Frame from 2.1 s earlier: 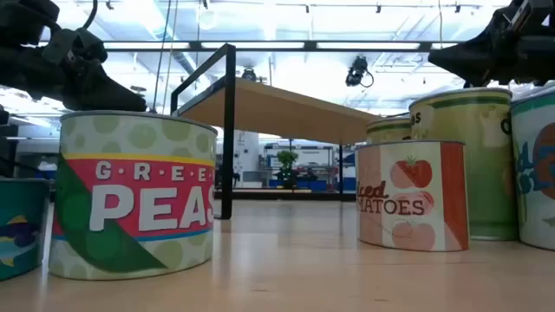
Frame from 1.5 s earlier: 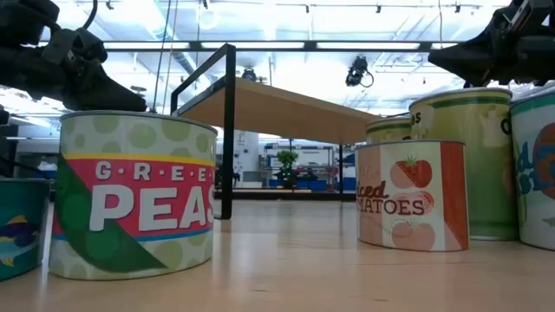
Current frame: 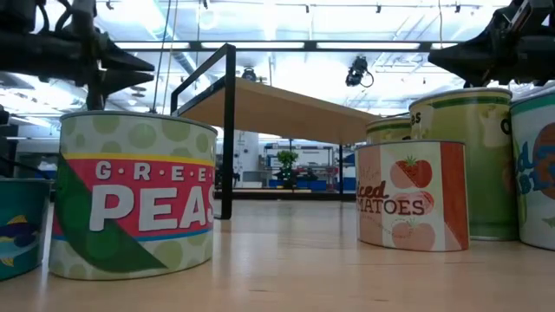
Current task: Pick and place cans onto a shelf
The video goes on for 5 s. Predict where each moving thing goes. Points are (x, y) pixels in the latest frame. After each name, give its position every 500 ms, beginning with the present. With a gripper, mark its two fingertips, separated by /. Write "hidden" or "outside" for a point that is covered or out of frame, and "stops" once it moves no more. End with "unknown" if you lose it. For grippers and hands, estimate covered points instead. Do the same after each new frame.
robot's left gripper: (154, 76)/(154, 67) (154, 68)/(154, 58) (151, 40)/(150, 30) (145, 31)/(142, 16) (145, 33)/(140, 9) (148, 29)/outside stops
robot's right gripper: (426, 60)/(426, 61) (426, 60)/(426, 61) (434, 22)/(434, 22) (428, 19)/(428, 19) (401, 15)/(402, 20) (401, 29)/(406, 53) (426, 73)/(421, 95) (437, 97)/(425, 119) (448, 109)/(430, 128) (458, 127)/(434, 140) (469, 154)/(442, 159)

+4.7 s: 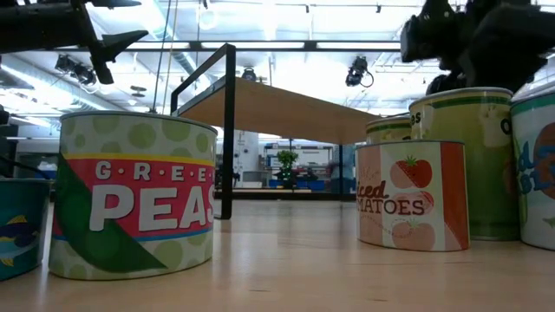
peaches can: hidden hidden (465, 94) (436, 61) (389, 52) (362, 70) (349, 93) (344, 107) (344, 108) stops
robot's left gripper: (148, 30)/(141, 3) (148, 31)/(141, 3) (149, 31)/(141, 2) (150, 36)/(144, 9) (150, 36)/(143, 9) (150, 36)/(143, 8) (150, 42)/(146, 16) stops
robot's right gripper: (466, 140)/(441, 149) (463, 160)/(440, 163) (480, 99)/(445, 117) (441, 37)/(412, 57) (393, 33)/(375, 47) (363, 64)/(349, 72) (349, 86)/(339, 93) (345, 103)/(335, 107) (344, 102)/(331, 103) (349, 98)/(337, 94) (360, 101)/(351, 96)

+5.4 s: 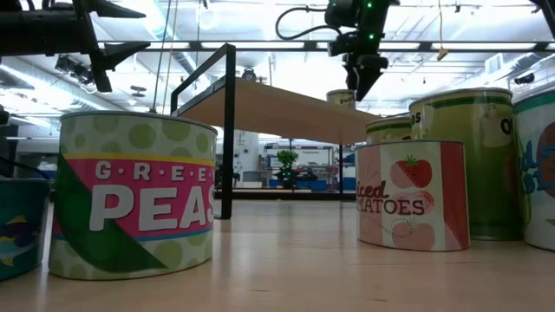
robot's right gripper: (357, 101)/(349, 96) (369, 99)/(361, 95) (380, 73)/(385, 81) (378, 51)/(380, 71) (417, 57)/(402, 81) (451, 52)/(423, 80) (493, 28)/(447, 62) outside/(531, 98) outside/(527, 149) outside/(504, 159) outside/(494, 158)

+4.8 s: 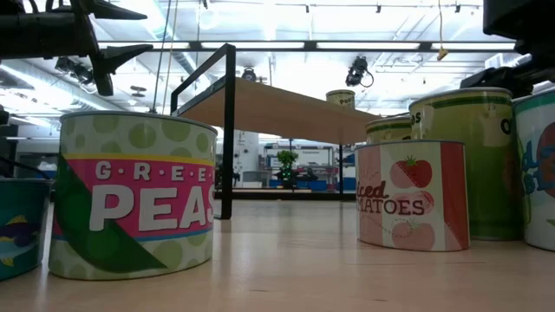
carrots and corn can: hidden hidden (423, 72) (403, 75) (386, 91) (385, 97) (381, 100) stops
robot's right gripper: outside/(509, 158) (529, 122)/(477, 131) (457, 71)/(430, 81) (411, 61)/(393, 69) (393, 88)/(378, 94) (390, 91)/(378, 97) (394, 95)/(379, 98) (398, 97)/(387, 94) (430, 72)/(417, 84) (427, 50)/(408, 72) (414, 64)/(394, 89)

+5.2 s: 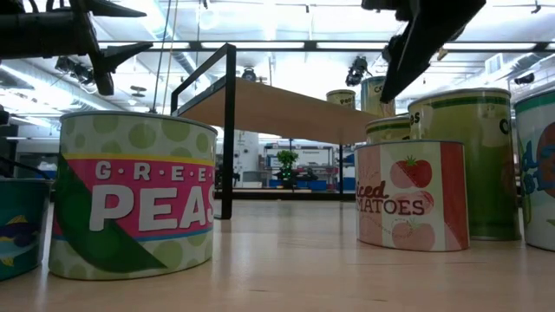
yellow and blue can: (401, 170) (401, 170) (401, 170) (402, 170) (406, 168) (413, 127) (392, 67) (331, 76) (320, 96) (321, 101) (323, 103)
tall yellow-green can: (464, 165) (464, 165) (464, 165) (473, 164) (480, 164) stops
robot's right gripper: (401, 79)/(384, 103) (380, 103)/(366, 115) (387, 121)/(372, 130) (402, 136)/(385, 144) (406, 147)/(389, 152) (417, 90)/(398, 108) (391, 28)/(381, 47) (329, 60)/(324, 68) (316, 84)/(310, 88) (324, 90)/(316, 93) (327, 91)/(318, 91)

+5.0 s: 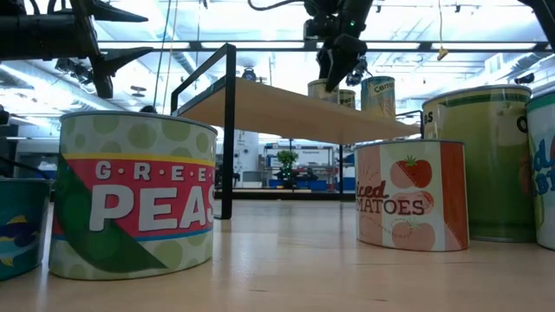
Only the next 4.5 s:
robot's left gripper: (154, 47)/(148, 19) (154, 47)/(148, 19) (154, 47)/(148, 19) (151, 32)/(142, 3) (149, 27)/outside (149, 23)/outside (143, 6)/outside (154, 52)/(147, 26) (154, 50)/(146, 23) (153, 51)/(147, 21)
robot's right gripper: (327, 91)/(318, 91) (325, 67)/(320, 70) (306, 28)/(298, 44) outside/(302, 27) outside/(367, 23) outside/(393, 5) (348, 40)/(357, 61) (370, 71)/(372, 93) (364, 77)/(367, 101) (425, 58)/(408, 88)

